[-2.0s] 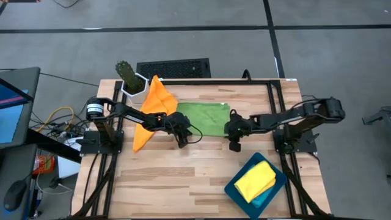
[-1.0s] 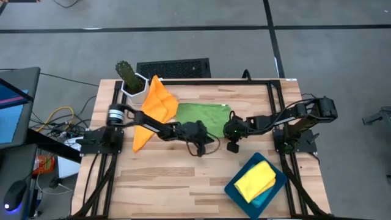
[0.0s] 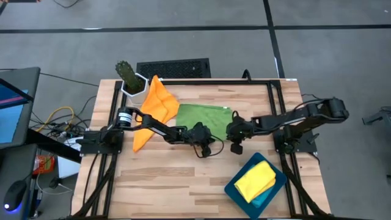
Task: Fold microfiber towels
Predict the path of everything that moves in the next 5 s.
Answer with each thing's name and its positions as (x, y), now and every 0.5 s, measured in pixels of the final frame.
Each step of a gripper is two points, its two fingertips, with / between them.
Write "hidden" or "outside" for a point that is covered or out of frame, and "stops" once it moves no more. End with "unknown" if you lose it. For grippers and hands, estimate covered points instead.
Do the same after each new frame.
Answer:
robot's left gripper: (214, 140)/(214, 140) (217, 141)/(217, 141) (213, 137)/(213, 137) (212, 140)/(212, 140) (212, 140)/(212, 140) (208, 135)/(208, 135) (195, 137)/(195, 137) stops
robot's right gripper: (226, 139)/(227, 137) (227, 144)/(227, 140) (226, 142)/(226, 141) (224, 141)/(224, 141) (217, 136)/(217, 135) (214, 135)/(214, 134) (211, 137)/(211, 136) (204, 140)/(204, 140) stops

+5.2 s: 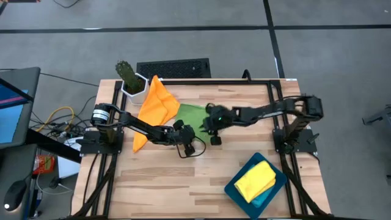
robot's left gripper: (195, 137)/(195, 137) (195, 137)/(195, 137) (195, 137)/(195, 137) (195, 137)/(195, 137) (195, 137)/(195, 137) (195, 137)/(195, 137) (195, 137)/(195, 137) (195, 136)/(195, 136) (191, 129)/(191, 129) (186, 122)/(186, 122) (181, 118)/(181, 118)
robot's right gripper: (200, 132)/(200, 128) (227, 118)/(228, 115) (226, 124)/(227, 118) (224, 118)/(225, 117) (217, 113)/(217, 112) (208, 110)/(208, 109) (206, 111)/(206, 109) (203, 104)/(204, 98) (201, 129)/(202, 124) (196, 137)/(196, 134) (194, 122)/(194, 119)

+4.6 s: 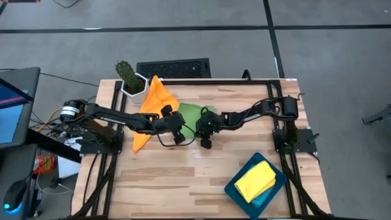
robot's left gripper: (185, 122)/(185, 122) (179, 120)/(179, 120) (175, 125)/(175, 125) (170, 126)/(171, 127) (170, 129)/(172, 130) (175, 131)/(175, 131) (177, 134)/(177, 135) (180, 132)/(180, 132) (187, 127)/(187, 127) stops
robot's right gripper: (195, 136)/(195, 133) (198, 117)/(199, 114) (206, 117)/(207, 115) (203, 111)/(204, 109) (204, 110)/(205, 107) (199, 135)/(200, 133) (198, 139)/(198, 139) (197, 134)/(198, 134) (198, 136)/(198, 135) (196, 133)/(196, 133) (192, 135)/(192, 135)

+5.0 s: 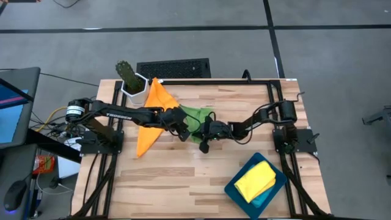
green microfiber towel: (196, 125) (196, 125) (197, 125) (198, 126) (200, 126) (202, 127) stops
robot's left gripper: (188, 126)/(188, 126) (188, 126)/(188, 126) (191, 132)/(191, 132) (196, 135)/(196, 135) (204, 138)/(204, 138) (208, 135)/(208, 135) (207, 138)/(207, 138) (211, 142)/(211, 143) (211, 140)/(213, 144) (203, 135)/(205, 141) (204, 136)/(205, 139)
robot's right gripper: (192, 135)/(192, 135) (190, 137)/(190, 137) (199, 130)/(199, 130) (215, 126)/(215, 125) (216, 130)/(217, 130) (214, 134)/(215, 133) (212, 138)/(212, 138) stops

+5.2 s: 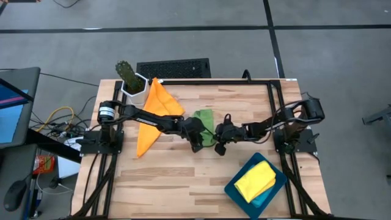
robot's left gripper: (202, 137)/(203, 139) (204, 135)/(204, 137) (202, 131)/(202, 133) (186, 130)/(187, 131) (192, 126)/(192, 126) (205, 111)/(205, 111) (197, 121)/(197, 121) (197, 132)/(197, 132) (197, 137)/(197, 137) (197, 138)/(197, 138) (199, 142)/(199, 142)
robot's right gripper: (211, 138)/(211, 137) (210, 137)/(210, 136) (209, 143)/(210, 142) (209, 143)/(209, 142) (209, 143)/(209, 142) (209, 143)/(209, 142) (207, 140)/(208, 139) (208, 121)/(208, 120) (211, 106)/(212, 105) (204, 121)/(204, 121) (202, 145)/(202, 145)

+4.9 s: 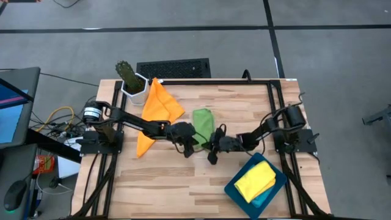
robot's left gripper: (199, 142)/(199, 142) (199, 142)/(199, 142) (200, 143)/(200, 143) (200, 143)/(200, 143) (199, 143)/(199, 143) (199, 143)/(199, 143) (199, 143)/(199, 143) (204, 134)/(204, 134) (201, 121)/(201, 121) (199, 127)/(199, 127) (207, 123)/(207, 123)
robot's right gripper: (202, 145)/(202, 144) (203, 145)/(203, 144) (204, 121)/(204, 120) (205, 116)/(205, 116) (209, 112)/(209, 111) (206, 106)/(207, 106) (209, 111)/(210, 111) (210, 100)/(210, 100) (207, 138)/(207, 138) (207, 146)/(207, 146) (216, 132)/(216, 132)

